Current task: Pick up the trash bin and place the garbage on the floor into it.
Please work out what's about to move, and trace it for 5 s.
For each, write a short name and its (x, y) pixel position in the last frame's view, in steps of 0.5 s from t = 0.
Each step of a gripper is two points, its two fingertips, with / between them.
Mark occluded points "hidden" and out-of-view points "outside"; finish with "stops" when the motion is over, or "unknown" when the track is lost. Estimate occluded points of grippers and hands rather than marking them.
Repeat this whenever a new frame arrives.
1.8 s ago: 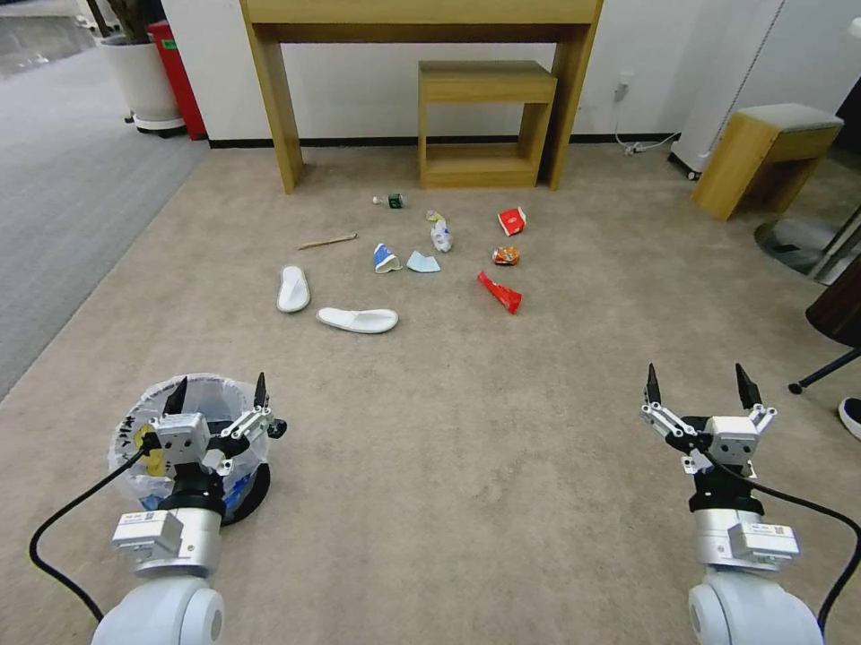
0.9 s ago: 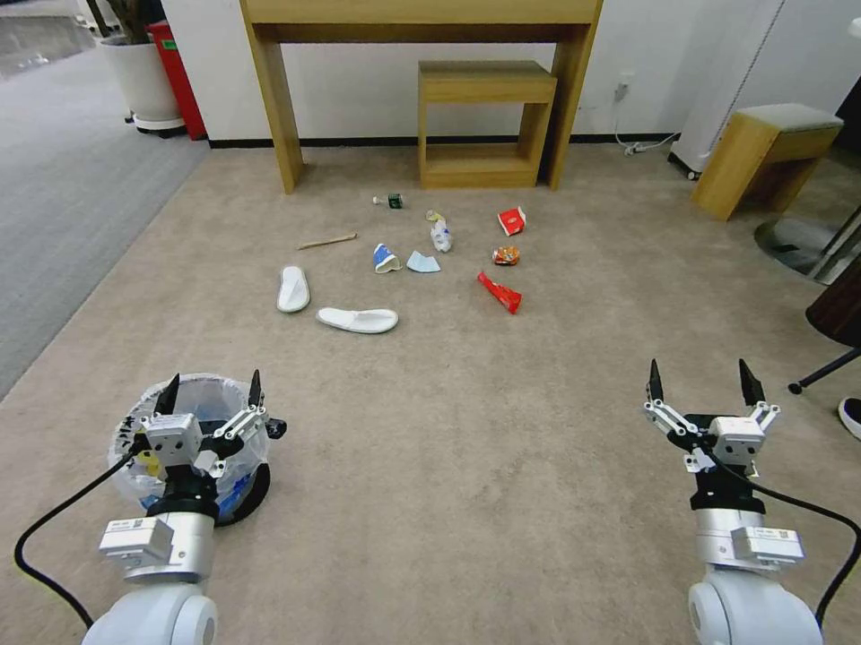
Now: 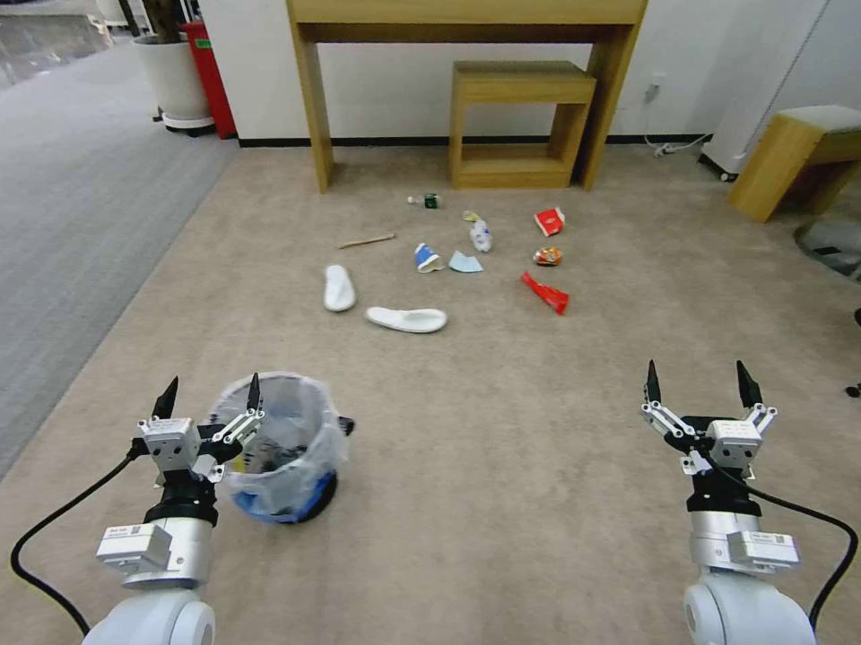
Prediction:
trash bin with plastic liner: (274, 449) (288, 450) (282, 477) (276, 504) stops
white slipper: (408, 320) (414, 320) (416, 332) (417, 344) stops
white slipper: (339, 288) (346, 289) (344, 298) (343, 308) stops
robot's left gripper: (182, 385)/(260, 380) (181, 387)/(259, 382) (179, 387)/(257, 384) (182, 388)/(259, 385) (172, 388)/(250, 388) (159, 452)/(232, 443) (176, 467)/(243, 456) (183, 478)/(245, 467) (184, 488)/(246, 477) (176, 496)/(238, 485) (184, 497)/(241, 486)

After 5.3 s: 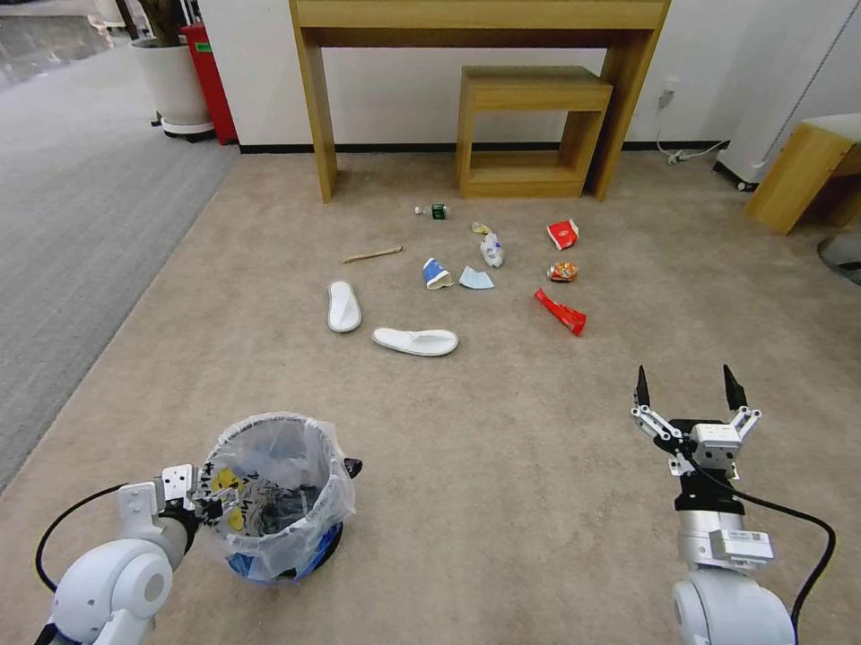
trash bin with plastic liner: (274, 499) (277, 500) (273, 500) (275, 474) (271, 438) (245, 437) (232, 445) (235, 447) (238, 448) (235, 449) (230, 448)
white slipper: (417, 341) (417, 341) (417, 341) (417, 341) (417, 341) (417, 341) (424, 341) (437, 341) (449, 341) (460, 341) (461, 345)
white slipper: (343, 306) (343, 306) (343, 306) (343, 306) (343, 306) (343, 306) (350, 306) (362, 306) (374, 306) (383, 306) (383, 310)
robot's left gripper: (197, 496)/(238, 488) (215, 494)/(223, 493) (216, 492)/(218, 491) (216, 456)/(217, 456) (209, 428)/(210, 428) (165, 444)/(165, 444) (159, 456)/(159, 456) (167, 457)/(167, 457) (164, 456)/(164, 456) stops
robot's right gripper: (726, 370)/(641, 370) (723, 372)/(640, 372) (722, 372)/(639, 372) (725, 370)/(642, 370) (718, 372)/(638, 372) (726, 366)/(646, 364) (738, 357)/(655, 356) stops

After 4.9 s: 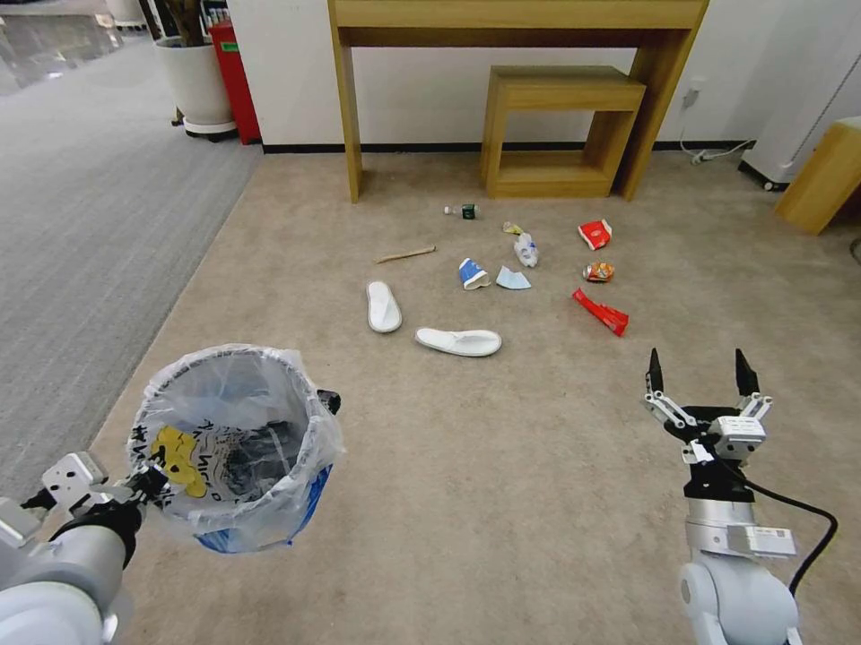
trash bin with plastic liner: (234, 449) (215, 443) (206, 440) (207, 441) (210, 441) (215, 442) (219, 443) (223, 445) (227, 451) stops
white slipper: (460, 341) (463, 360) (468, 424) (474, 505) (482, 595) (482, 587) stops
white slipper: (383, 306) (383, 322) (378, 374) (370, 441) (362, 513) stops
robot's left gripper: (163, 457)/(163, 456) (141, 452)/(141, 451) (128, 451)/(129, 450) (132, 451)/(132, 451) (135, 453)/(136, 453) (140, 451)/(140, 450) (154, 449)/(154, 448) (149, 452)/(150, 452) (154, 459)/(155, 459) stops
robot's right gripper: (738, 354)/(654, 354) (735, 355)/(652, 354) (735, 355)/(651, 354) (737, 355)/(653, 354) (741, 358)/(656, 355) (689, 373)/(615, 381) (603, 434)/(556, 462) (538, 470)/(521, 521) (511, 531)/(500, 585) (496, 558)/(493, 616) (490, 567)/(488, 610)

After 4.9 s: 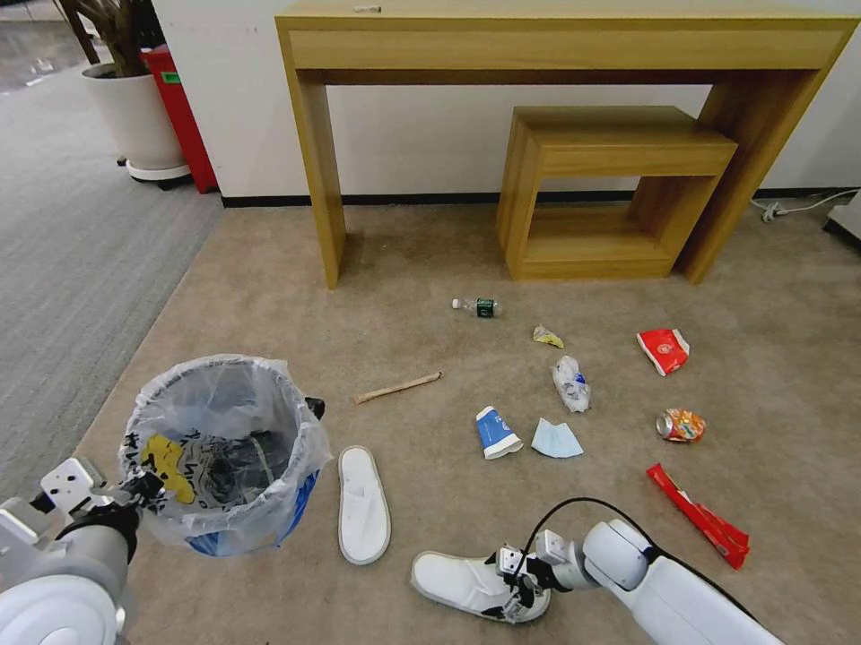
trash bin with plastic liner: (225, 456) (227, 456) (231, 458) (253, 464) (272, 466) (277, 465) (275, 471) (273, 469) (263, 465) (260, 463) (245, 458)
white slipper: (482, 586) (482, 578) (470, 523) (444, 443) (356, 399) (254, 397) (228, 434) (252, 476) (253, 489) (249, 487) (234, 483)
robot's left gripper: (152, 464)/(152, 463) (156, 464)/(157, 463) (156, 465)/(156, 464) (189, 469)/(190, 469) (205, 469)/(205, 469) (211, 466)/(212, 466) (214, 467)/(215, 467) (212, 465)/(213, 465) (189, 464)/(190, 464) (186, 460)/(186, 460) (179, 453)/(180, 453)
robot's right gripper: (488, 564)/(485, 614) (490, 571)/(489, 591) (481, 542)/(481, 542) (453, 454)/(453, 454) (375, 404)/(375, 404) (249, 421)/(249, 422) (240, 409)/(237, 415) (264, 385)/(245, 429) (403, 338)/(362, 372) (495, 376)/(448, 391) (612, 349)/(558, 360)

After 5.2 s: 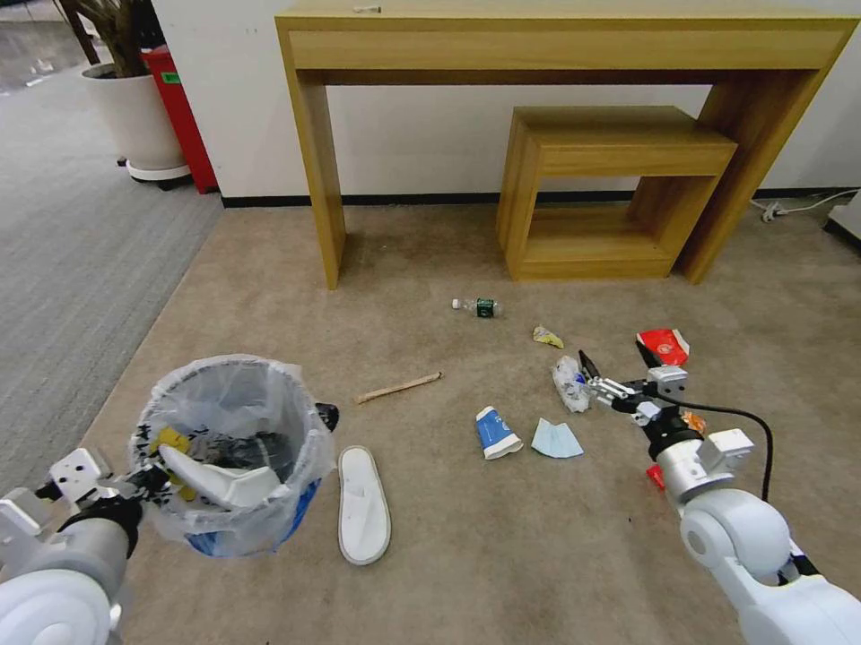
trash bin with plastic liner: (233, 456) (211, 458) (210, 459) (204, 463) (194, 468) (193, 468) (198, 471) (203, 476) (205, 478) stops
white slipper: (222, 481) (200, 484) (199, 485) (193, 488) (184, 493) (183, 495) (187, 498) (191, 503) (192, 505) stops
white slipper: (363, 507) (364, 507) (383, 507) (396, 507) (396, 508) (396, 551) (396, 562) stops
robot's left gripper: (160, 455)/(161, 455) (135, 458)/(136, 458) (137, 460)/(138, 459) (131, 459)/(132, 459) (124, 469)/(124, 469) (124, 471)/(124, 470) (130, 467)/(131, 467) (132, 476)/(132, 476) (136, 479)/(136, 479) stops
robot's right gripper: (640, 344)/(582, 353) (647, 349)/(588, 357) (644, 354)/(586, 362) (636, 357)/(579, 364) (631, 362)/(574, 369) (625, 367)/(570, 374) (583, 406)/(531, 416) (500, 476)/(454, 494) (430, 526)/(381, 537) (431, 534)/(381, 539) (434, 546)/(385, 549)

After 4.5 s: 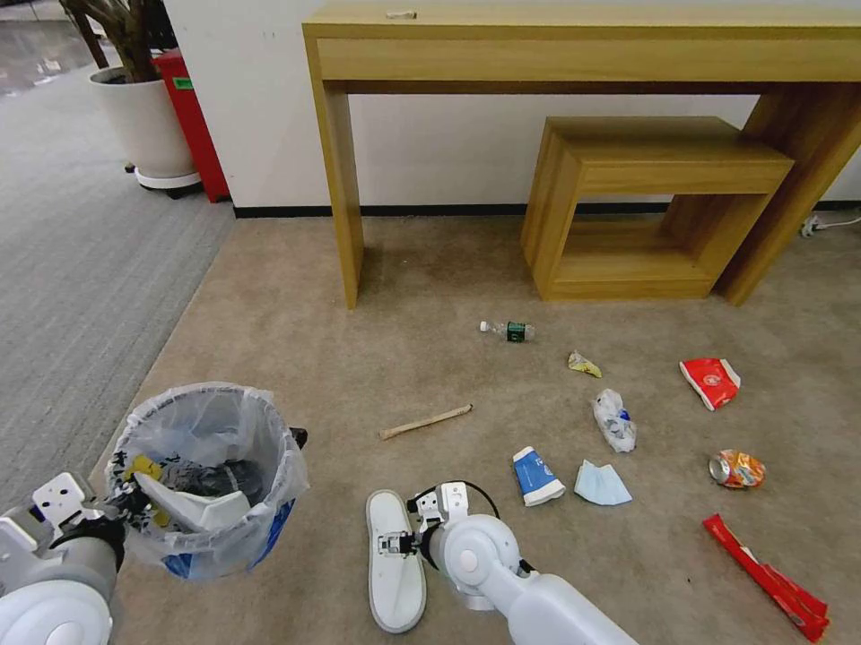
trash bin with plastic liner: (207, 481) (211, 482) (214, 482) (216, 482) (216, 481) (218, 479) (224, 478) (239, 477) (268, 480) (277, 483) (280, 485)
white slipper: (194, 507) (197, 507) (199, 508) (201, 507) (202, 506) (204, 505) (211, 503) (225, 503) (255, 504) (264, 506) (267, 509)
white slipper: (396, 562) (396, 562) (396, 562) (396, 561) (396, 559) (401, 544) (427, 475) (441, 384) (337, 355) (291, 384) (279, 447)
robot's left gripper: (135, 482)/(136, 481) (140, 482)/(141, 481) (144, 483)/(144, 483) (146, 481)/(147, 480) (145, 480)/(145, 480) (146, 479)/(147, 479) (149, 479)/(149, 478) (172, 476)/(172, 476) (207, 477)/(207, 476) stops
robot's right gripper: (431, 534)/(381, 539) (434, 546)/(385, 549) (426, 558)/(378, 562) (414, 560)/(374, 564) (404, 560)/(388, 562) (400, 552)/(399, 552) (412, 497)/(412, 497) (444, 383)/(443, 383) (337, 362)/(337, 362) (305, 407)/(305, 407) (305, 405)/(298, 425)

